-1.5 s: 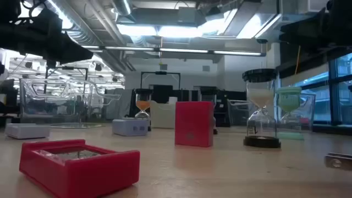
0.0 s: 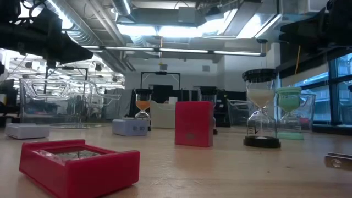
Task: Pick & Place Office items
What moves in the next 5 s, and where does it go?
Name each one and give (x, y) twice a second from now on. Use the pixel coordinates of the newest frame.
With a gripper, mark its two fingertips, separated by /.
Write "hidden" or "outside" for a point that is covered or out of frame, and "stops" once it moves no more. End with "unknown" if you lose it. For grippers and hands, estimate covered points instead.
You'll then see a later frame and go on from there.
robot's left gripper: (92, 58)/(94, 56) (92, 58)/(94, 56) (92, 57)/(94, 56) (94, 39)/(95, 36) (91, 25)/(92, 17) (100, 27)/(102, 20) (118, 25)/(122, 18) (123, 32)/(128, 26) (123, 33)/(128, 26) stops
robot's right gripper: (281, 30)/(279, 38) (282, 27)/(279, 36) (282, 26)/(279, 37) (282, 25)/(279, 37) (283, 20)/(280, 34) (281, 19)/(282, 32) (271, 17)/(273, 31) (286, 37)/(289, 50) (350, 67)/(340, 75) (344, 73)/(347, 78) outside

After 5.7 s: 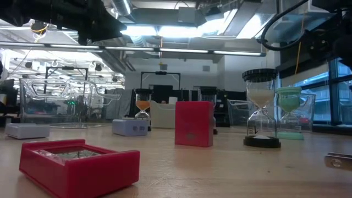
mint green hourglass: (289, 113) (283, 113) (277, 113) (271, 113) stops
pink sand hourglass: hidden hidden hidden (244, 62) (207, 85) (195, 101) hidden hidden hidden hidden hidden
robot's left gripper: (123, 35)/(127, 29) (123, 35)/(127, 29) (123, 35)/(127, 30) (123, 35)/(127, 29) (123, 37)/(127, 32) (122, 42)/(126, 38) (122, 42)/(126, 38) (121, 44)/(126, 41) (128, 47)/(131, 42) (152, 66)/(157, 64) (151, 87)/(154, 87)
robot's right gripper: outside outside (309, 58)/(314, 61) (245, 55)/(251, 56) (202, 76)/(208, 75) (199, 101)/(204, 99) (195, 103)/(200, 100) (192, 101)/(199, 98) (198, 65)/(205, 65) (210, 31)/(216, 34) (225, 31)/(232, 31)

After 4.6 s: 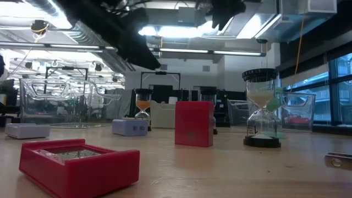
orange sand hourglass: (143, 110) (143, 110) (142, 110) (145, 106) (157, 92) (166, 94) (166, 105) (166, 108) (167, 110) stops
robot's left gripper: (156, 69)/(160, 67) (150, 89)/(153, 88) (146, 102)/(149, 101) (146, 101)/(149, 100) (157, 69)/(164, 67) (166, 85)/(173, 82) (164, 99)/(171, 99) (165, 104)/(172, 105) (167, 103)/(174, 104) (169, 90)/(177, 90) (189, 71)/(193, 68)
robot's right gripper: (214, 29)/(221, 30) (226, 32)/(233, 32) (231, 42)/(237, 40) (231, 42)/(236, 40) (234, 38)/(239, 36) (234, 27)/(240, 27) (239, 33)/(246, 31) (246, 49)/(253, 51) (237, 70)/(242, 73) (239, 75)/(244, 77) (240, 72)/(244, 78)

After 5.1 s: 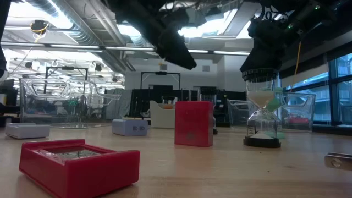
purple sand hourglass: (208, 111) (208, 111) (208, 111) (208, 111) (208, 111) (208, 107) (199, 95) (180, 90) (170, 99) (165, 103) (165, 105)
robot's left gripper: (191, 68)/(195, 66) (208, 70)/(212, 70) (214, 86)/(218, 87) (211, 90)/(214, 90) (210, 98)/(213, 98) (211, 99)/(214, 98) (201, 78)/(206, 76) (178, 80)/(185, 81) (169, 91)/(176, 92) (165, 94)/(172, 95) (163, 96)/(171, 97)

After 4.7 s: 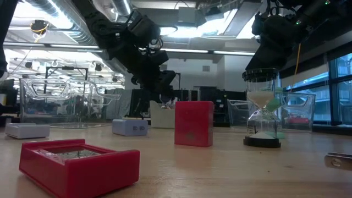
purple sand hourglass: (165, 103) (165, 106) (164, 108) (167, 110) stops
mint green hourglass: (271, 113) (271, 113) (271, 113) (271, 113) (271, 113) (271, 113) (271, 113) (271, 113) (271, 113) (257, 105) (234, 91)
robot's left gripper: (164, 94)/(172, 96) (162, 97)/(170, 98) (162, 97)/(171, 98) (163, 85)/(174, 85) (167, 55)/(177, 52) (168, 55)/(177, 52) (167, 56)/(177, 54) stops
robot's right gripper: (246, 72)/(248, 78) (246, 72)/(248, 78) (246, 72)/(248, 78) (246, 72)/(248, 78) (260, 78)/(261, 86) (273, 76)/(265, 84) (270, 78)/(262, 83) (267, 82)/(259, 88) (270, 104)/(262, 105) (267, 105)/(263, 106) (230, 65)/(232, 68)

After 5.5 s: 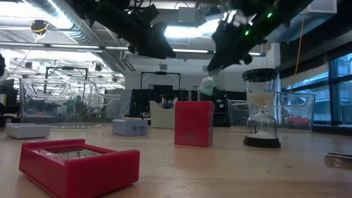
mint green hourglass: (211, 78) (199, 95) (188, 105) (185, 109) (184, 111) stops
robot's left gripper: (165, 58)/(175, 56) (163, 60)/(173, 59) (163, 61)/(172, 60) (162, 61)/(172, 60) (162, 61)/(171, 61) (161, 61)/(171, 61) (160, 63)/(170, 63) stops
robot's right gripper: (208, 70)/(214, 72) (195, 90)/(201, 91) (181, 97)/(187, 97) (182, 104)/(190, 104) (182, 105)/(189, 105) (177, 101)/(186, 101) (187, 77)/(196, 78) (204, 94)/(215, 92) (197, 100)/(208, 98) (192, 99)/(203, 98) (210, 85)/(220, 83)

